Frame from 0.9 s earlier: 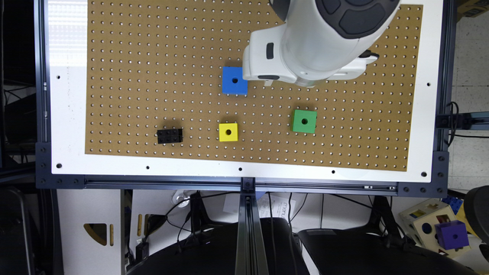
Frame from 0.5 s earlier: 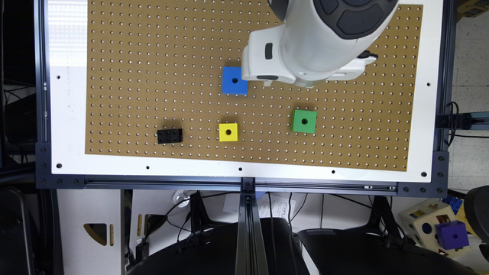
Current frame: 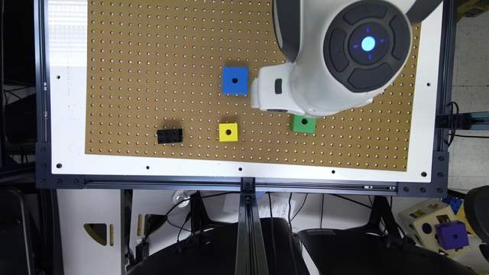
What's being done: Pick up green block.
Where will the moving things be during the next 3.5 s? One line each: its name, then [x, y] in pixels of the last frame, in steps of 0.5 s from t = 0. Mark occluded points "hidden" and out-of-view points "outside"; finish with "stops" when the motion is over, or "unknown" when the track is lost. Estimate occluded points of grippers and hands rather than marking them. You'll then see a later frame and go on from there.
gripper: [296, 105] [296, 107] [304, 112] [310, 125] [309, 124] [302, 122] stops

